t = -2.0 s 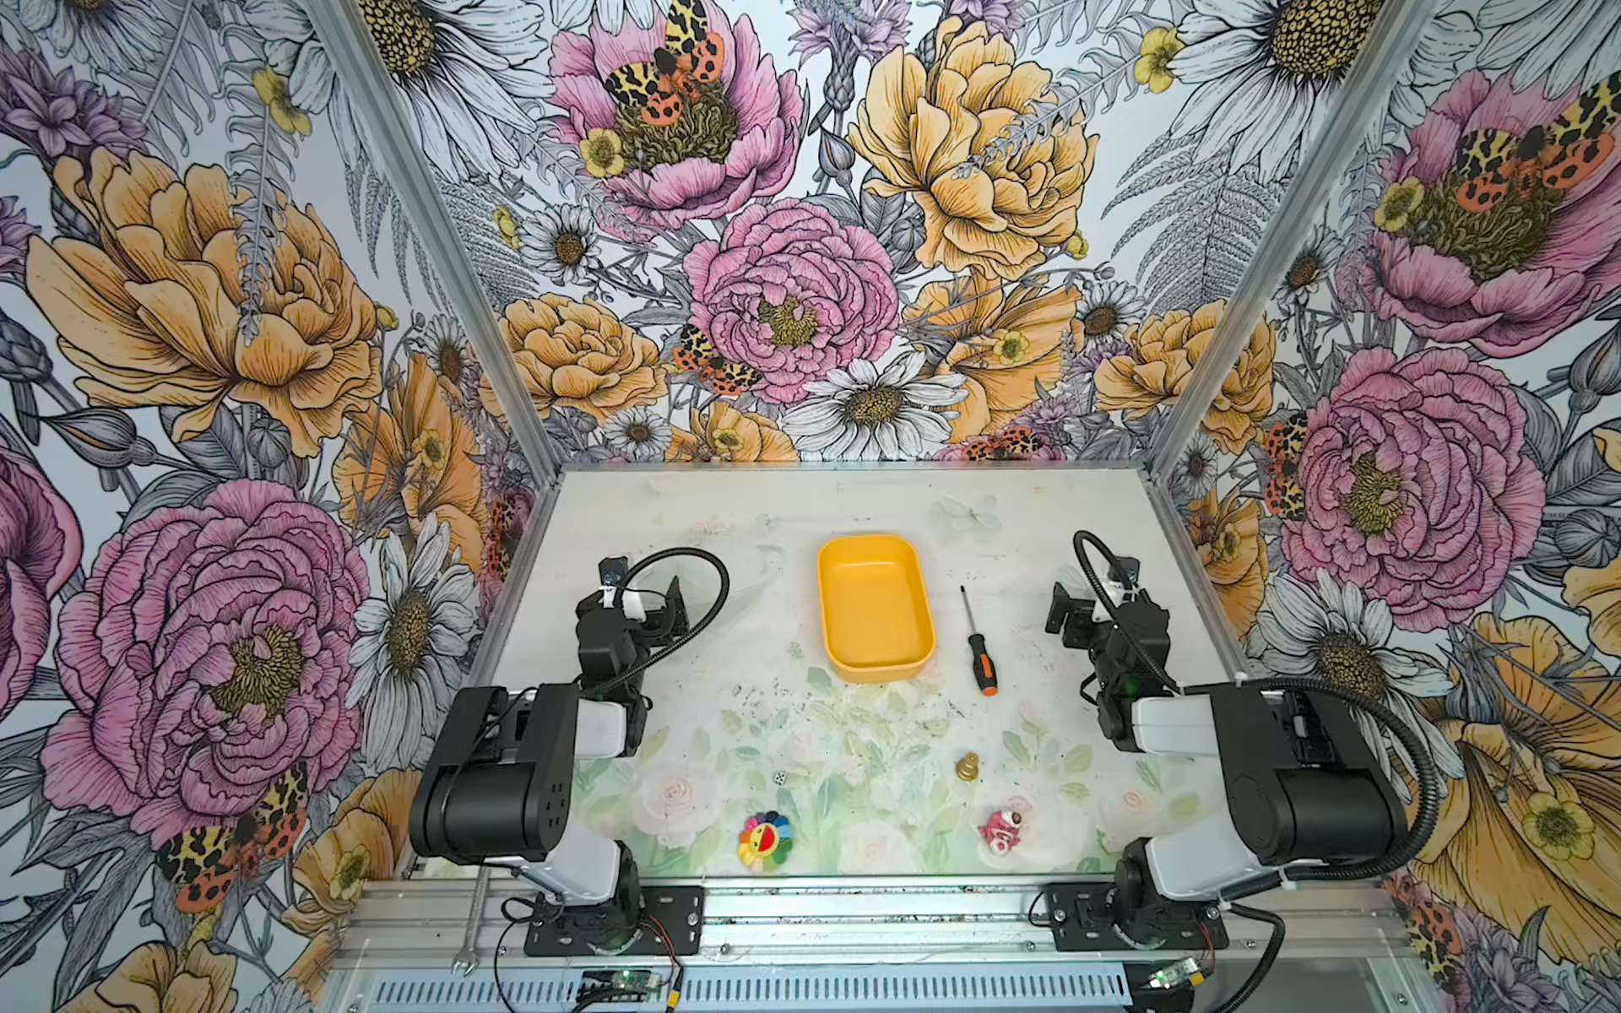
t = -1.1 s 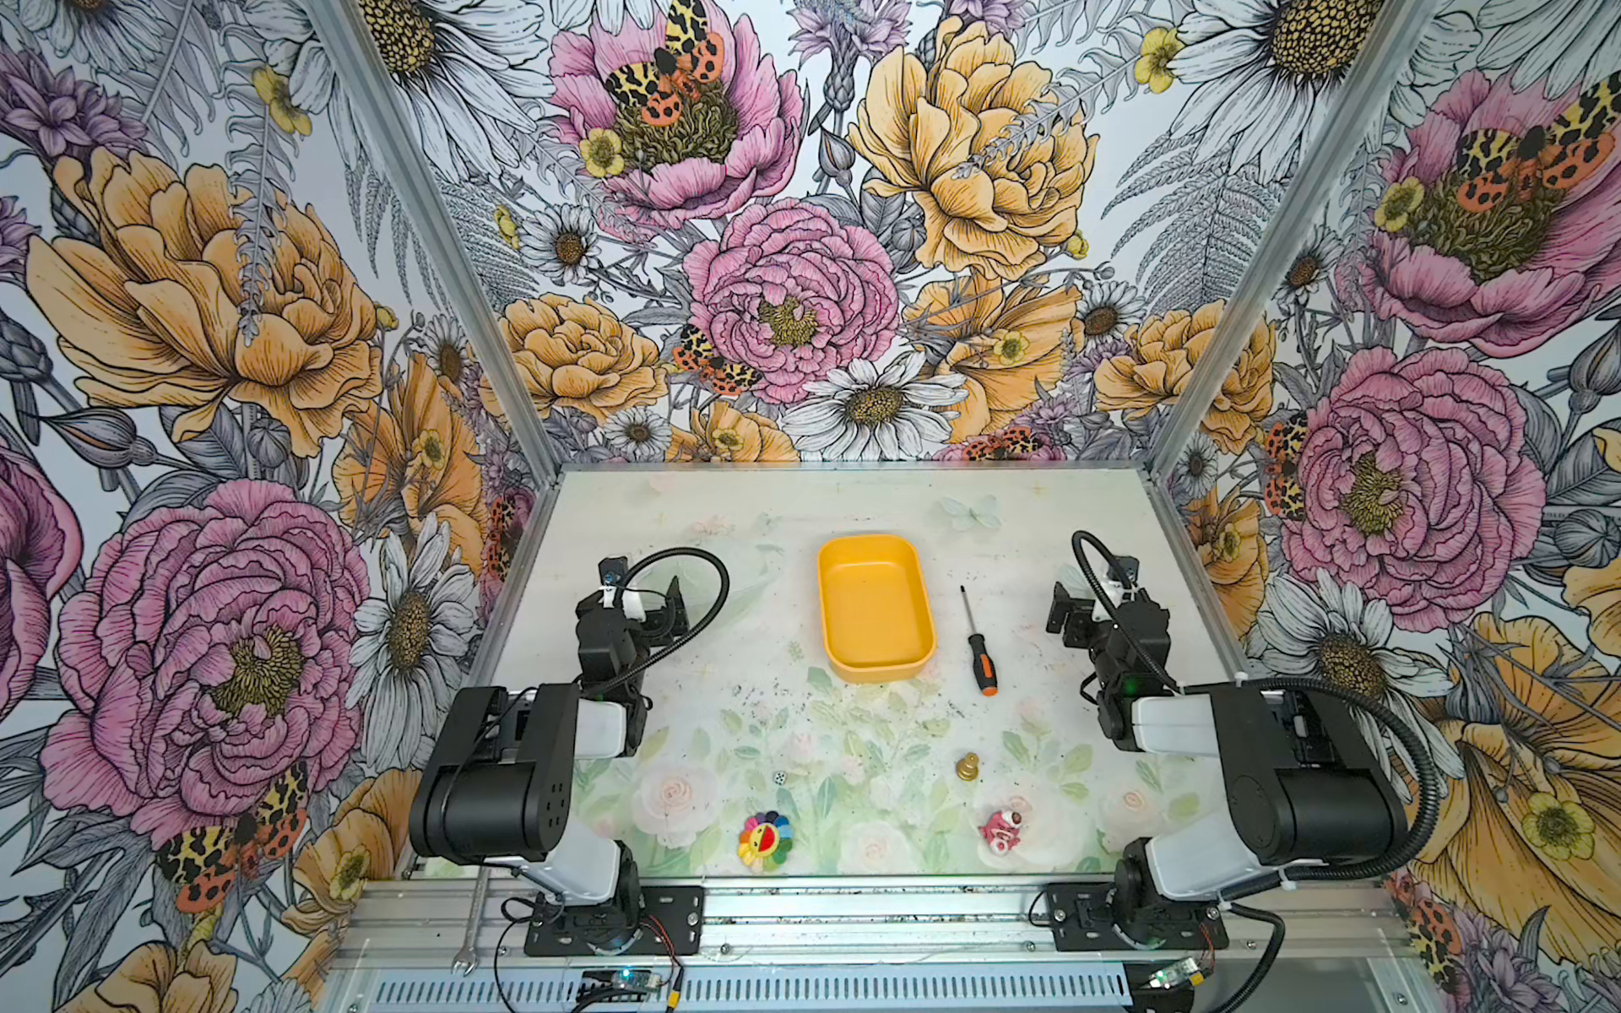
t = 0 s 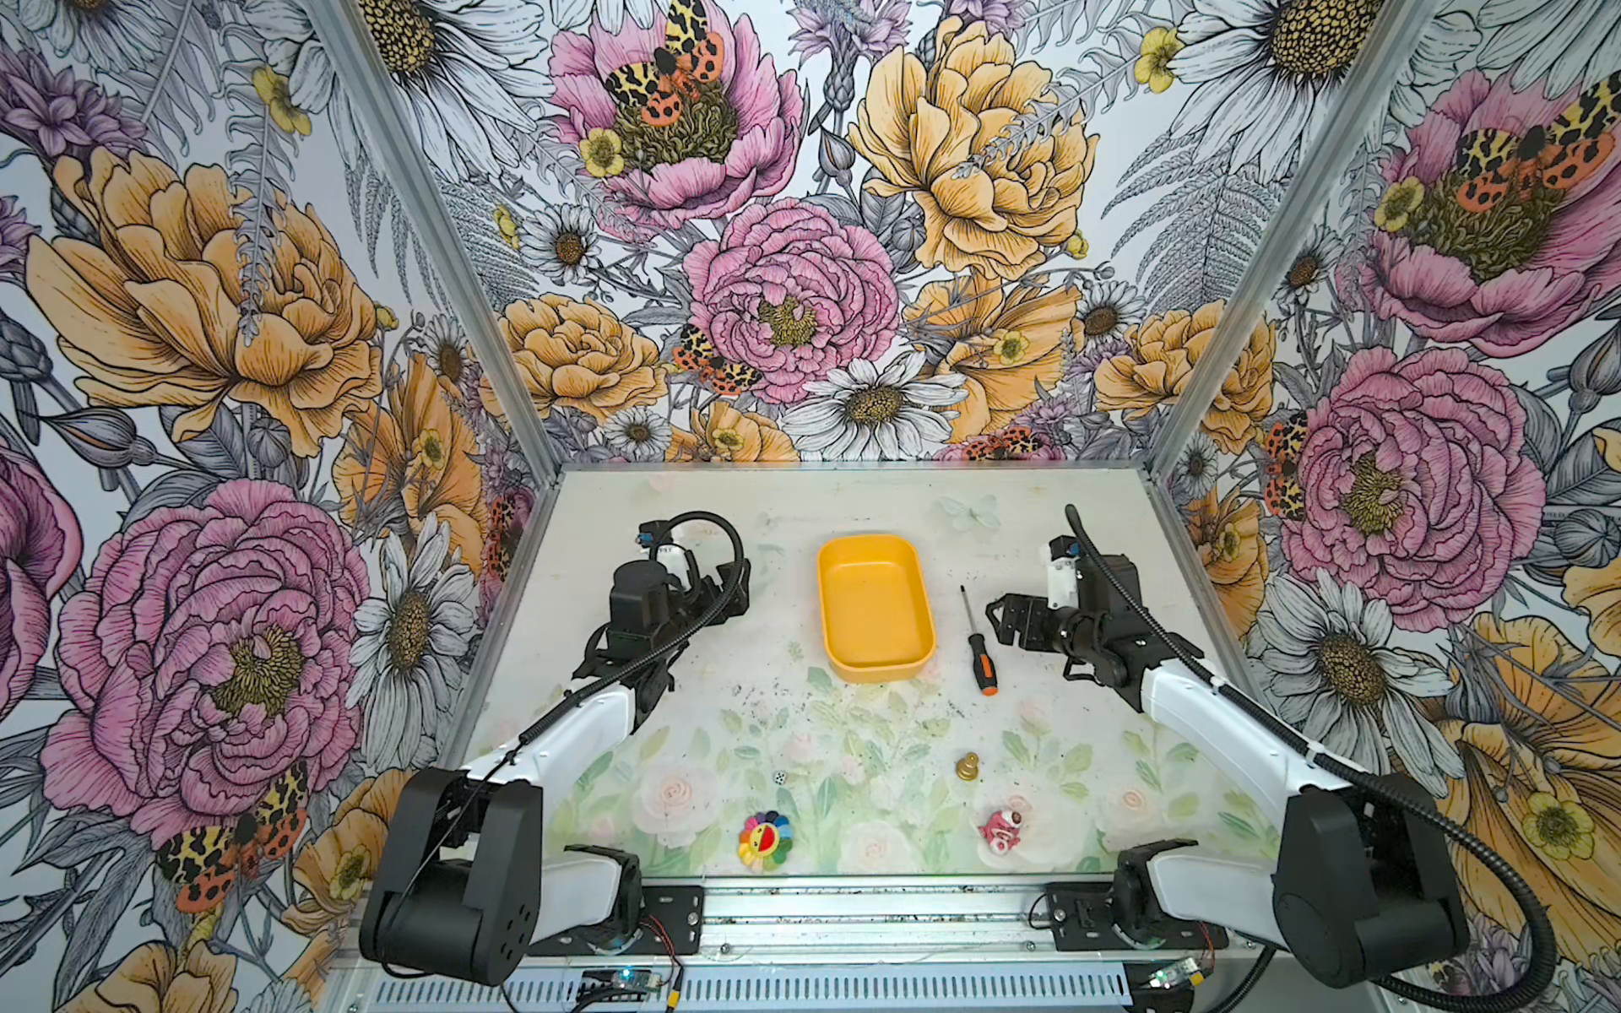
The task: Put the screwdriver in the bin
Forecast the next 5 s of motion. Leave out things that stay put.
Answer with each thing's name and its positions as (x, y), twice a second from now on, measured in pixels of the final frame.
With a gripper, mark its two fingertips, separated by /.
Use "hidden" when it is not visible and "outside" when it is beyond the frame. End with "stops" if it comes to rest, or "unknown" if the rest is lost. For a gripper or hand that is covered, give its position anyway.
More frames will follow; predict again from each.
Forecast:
right gripper: (988, 610)/(1018, 605) (957, 653)/(993, 646) (968, 664)/(998, 656) (972, 662)/(995, 656) (976, 652)/(994, 646) (980, 628)/(997, 623) (932, 603)/(950, 598) (872, 579)/(890, 574) (854, 589)/(872, 584) (857, 608)/(875, 603) (864, 623)/(883, 620)

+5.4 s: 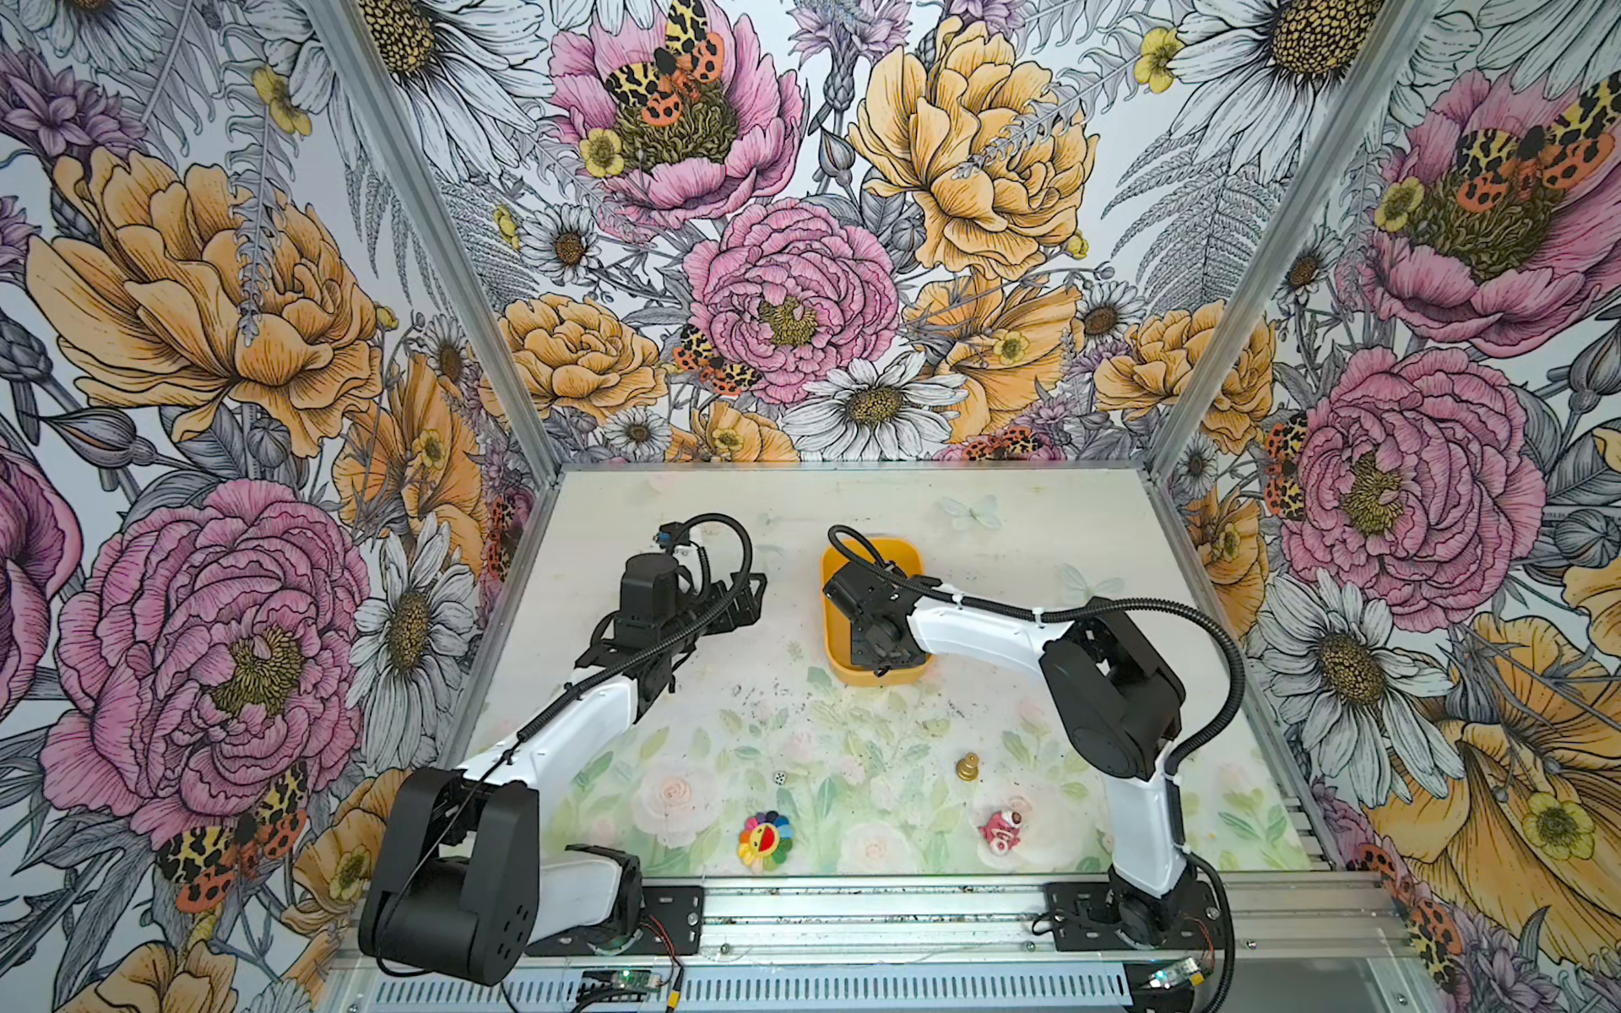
left gripper: (734, 572)/(765, 577) (737, 574)/(767, 579) (737, 577)/(767, 582) (720, 573)/(754, 575) (684, 571)/(725, 570) (636, 580)/(684, 575) (628, 585)/(676, 580) (636, 593)/(684, 590) (623, 580)/(671, 577) stops
right gripper: (869, 636)/(889, 633) (867, 636)/(893, 633) (860, 626)/(894, 623) (953, 584)/(990, 581) (1047, 577)/(1088, 575) (1082, 610)/(1124, 610) (1069, 598)/(1114, 598) (1069, 588)/(1112, 588) stops

